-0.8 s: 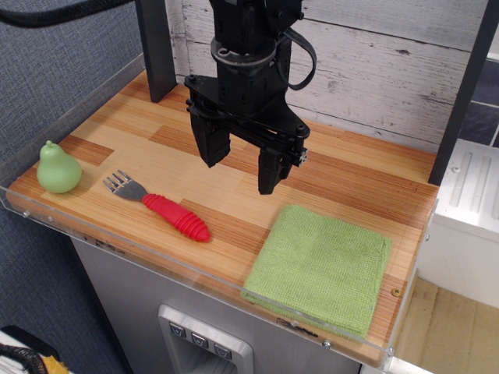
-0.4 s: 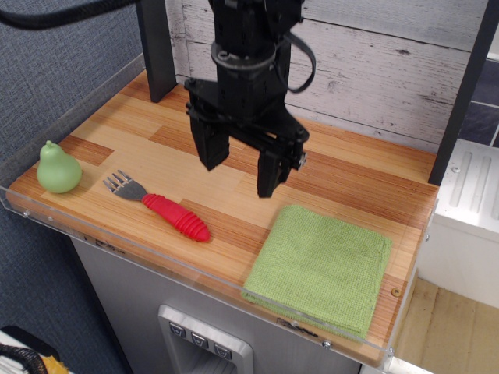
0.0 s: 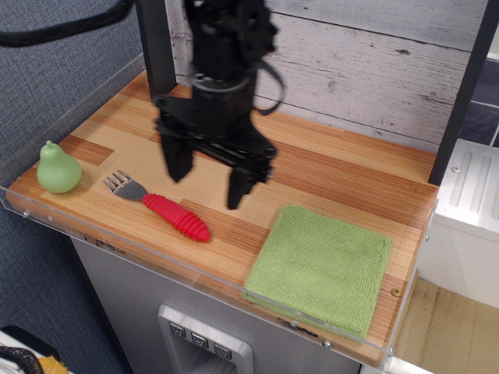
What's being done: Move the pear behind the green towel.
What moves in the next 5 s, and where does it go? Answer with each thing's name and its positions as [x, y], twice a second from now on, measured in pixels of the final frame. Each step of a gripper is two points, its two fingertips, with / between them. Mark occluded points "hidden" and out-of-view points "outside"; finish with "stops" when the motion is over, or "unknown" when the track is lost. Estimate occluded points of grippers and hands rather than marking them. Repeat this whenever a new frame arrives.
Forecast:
green pear: [58, 169] [58, 169] [58, 169] [58, 169] [58, 169] [65, 168] [62, 167] [46, 162] [101, 145] [183, 143] [273, 150]
black robot gripper: [178, 179]/[233, 208] [107, 155]/[164, 169] [51, 141]/[110, 145] [22, 143]/[83, 145] [31, 157]/[90, 158] [42, 163]/[85, 162] [42, 166]/[75, 164] [26, 161]/[61, 159] [79, 142]/[114, 143] [162, 138]/[195, 142] [254, 142]/[286, 151]

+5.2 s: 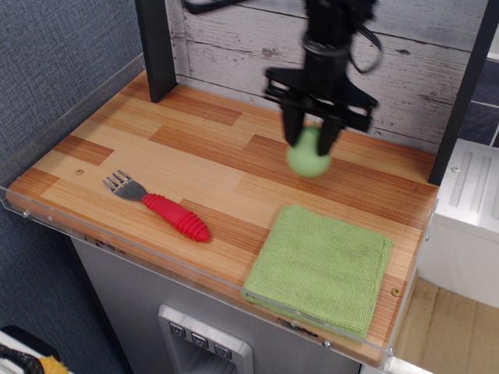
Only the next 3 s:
green pear: [309, 153] [322, 155] [332, 157] stops
black robot gripper: [292, 144]/[323, 154] [303, 149]/[339, 160] [303, 153]/[353, 169] [299, 133]/[353, 150] [278, 91]/[337, 107] [165, 88]/[228, 99] [116, 87]/[175, 91]

